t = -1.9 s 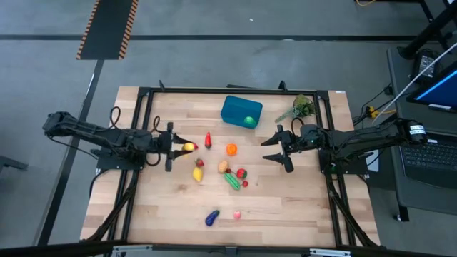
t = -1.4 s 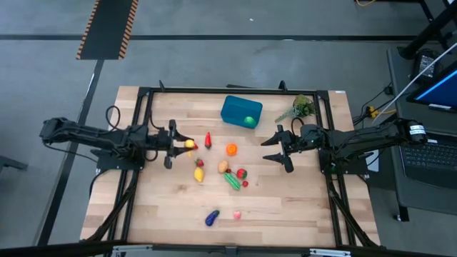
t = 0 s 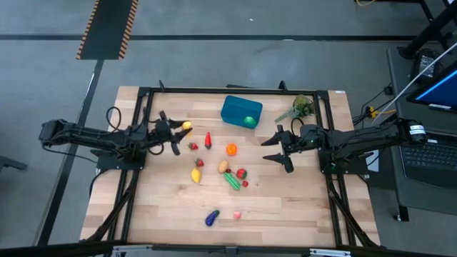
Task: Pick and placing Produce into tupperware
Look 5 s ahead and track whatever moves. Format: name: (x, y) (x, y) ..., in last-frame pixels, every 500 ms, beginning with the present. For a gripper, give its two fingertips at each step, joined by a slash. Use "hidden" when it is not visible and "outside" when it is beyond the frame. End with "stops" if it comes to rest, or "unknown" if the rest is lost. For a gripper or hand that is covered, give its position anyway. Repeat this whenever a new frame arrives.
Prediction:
yellow banana: (187, 127) (191, 135) (200, 130) (224, 123) (236, 113) (238, 106) (238, 102) (238, 103) (238, 105) (236, 105) (235, 109)
robot's left gripper: (190, 123)/(192, 128) (196, 133)/(195, 139) (207, 127)/(206, 133) (229, 120)/(228, 125) (239, 111)/(239, 117) (241, 102)/(240, 107) (241, 101)/(241, 106) (240, 104)/(239, 109) (239, 105)/(239, 110) (238, 103)/(237, 110) (240, 99)/(240, 106)

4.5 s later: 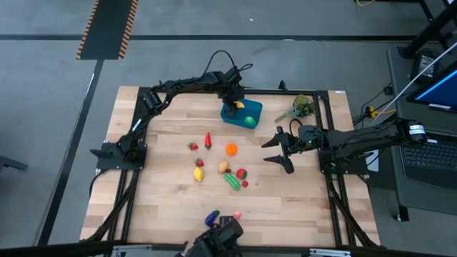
robot's left gripper: (238, 103)/(237, 110) (240, 99)/(240, 106) (249, 110)/(247, 116) (266, 106)/(262, 115) (281, 147)/(274, 156) (266, 160)/(259, 169) (226, 158)/(220, 168) (203, 157)/(198, 167) (189, 155)/(185, 166) (185, 157)/(181, 167) (187, 148)/(185, 158)
robot's right gripper: (264, 160)/(262, 148) (264, 160)/(262, 148) (264, 160)/(262, 148) (264, 162)/(263, 150) (265, 165)/(263, 153) (268, 174)/(264, 162) (267, 174)/(263, 162) (262, 173)/(259, 161) (253, 178)/(251, 165) (247, 180)/(245, 167) (243, 179)/(244, 166)

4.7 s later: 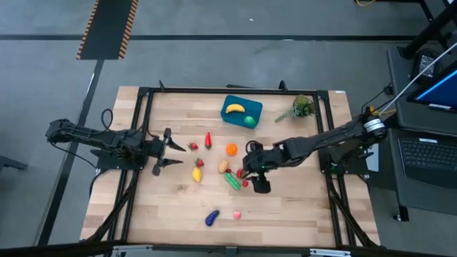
robot's left gripper: (186, 152)/(184, 162) (187, 143)/(186, 154) stops
robot's right gripper: (246, 180)/(245, 166) (244, 179)/(245, 166) (243, 180)/(244, 167) (242, 182)/(243, 170) (239, 183)/(241, 171) (240, 182)/(242, 170) (239, 182)/(240, 170) (240, 180)/(242, 171) (240, 177)/(241, 168) (243, 164)/(244, 155) (251, 157)/(254, 148)

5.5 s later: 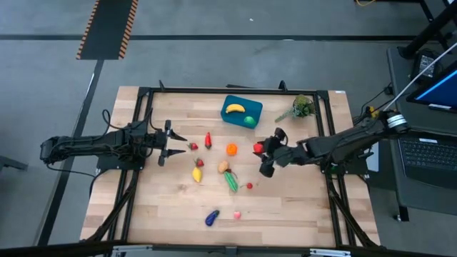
red tomato: (258, 148) (266, 148) (270, 149) (270, 145) (271, 136) (274, 123) (267, 117) (247, 109) (236, 106) (233, 111) (232, 113)
robot's right gripper: (254, 153)/(257, 144) (262, 155)/(262, 145) (266, 155)/(265, 146) (267, 156)/(265, 146) (265, 139)/(267, 131) (270, 124)/(275, 118) (261, 117)/(266, 111) (240, 111)/(243, 104) (234, 112)/(234, 106) (229, 117)/(230, 112) (230, 120)/(231, 115)

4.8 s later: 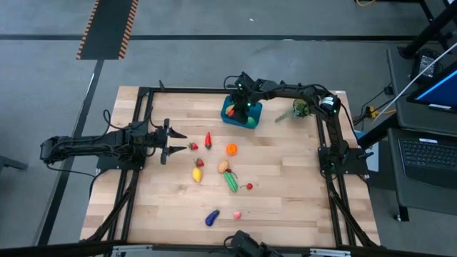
robot's left gripper: (187, 138)/(187, 148) (187, 138)/(187, 148) (187, 138)/(187, 148) (187, 138)/(187, 148) (187, 135)/(187, 144) (188, 136)/(187, 146) (188, 143)/(186, 152) (191, 143)/(189, 152) (196, 146)/(195, 157) (200, 157)/(197, 167) (197, 169)/(190, 176)
robot's right gripper: (230, 119)/(231, 114) (230, 121)/(230, 115) (228, 120)/(230, 113) (231, 107)/(233, 100) (249, 113)/(251, 104) (266, 144)/(263, 132) (270, 159)/(265, 147) stops

